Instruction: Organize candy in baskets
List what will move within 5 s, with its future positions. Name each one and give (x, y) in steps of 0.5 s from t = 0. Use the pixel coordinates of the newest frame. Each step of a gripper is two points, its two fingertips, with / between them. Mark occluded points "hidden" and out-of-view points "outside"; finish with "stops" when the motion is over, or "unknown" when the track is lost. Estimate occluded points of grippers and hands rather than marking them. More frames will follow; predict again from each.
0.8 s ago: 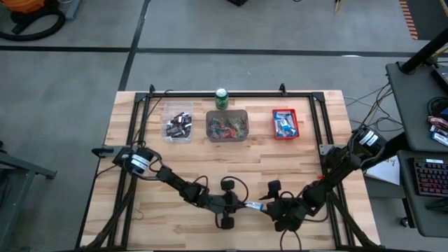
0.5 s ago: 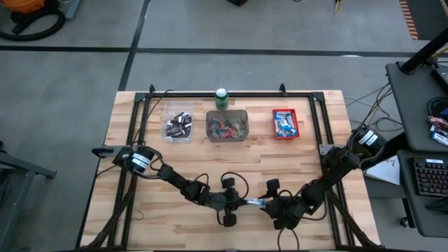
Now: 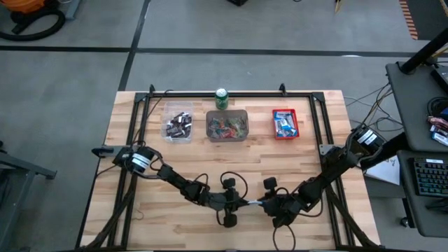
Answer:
blue and white wrapped candy bar: (255, 202) hidden hidden hidden hidden hidden (286, 127) stops
robot's left gripper: (248, 204)/(248, 204) (246, 200)/(246, 203) (223, 172)/(223, 177) (201, 162)/(201, 167) (182, 169)/(182, 170) (182, 159)/(182, 159) (177, 158)/(177, 158) stops
robot's right gripper: (259, 204)/(258, 201) (262, 195)/(262, 194) (279, 127)/(280, 126) (284, 117)/(288, 114) (265, 128)/(267, 123) (271, 137)/(272, 134) (278, 139)/(278, 137) (281, 142)/(281, 140) stops

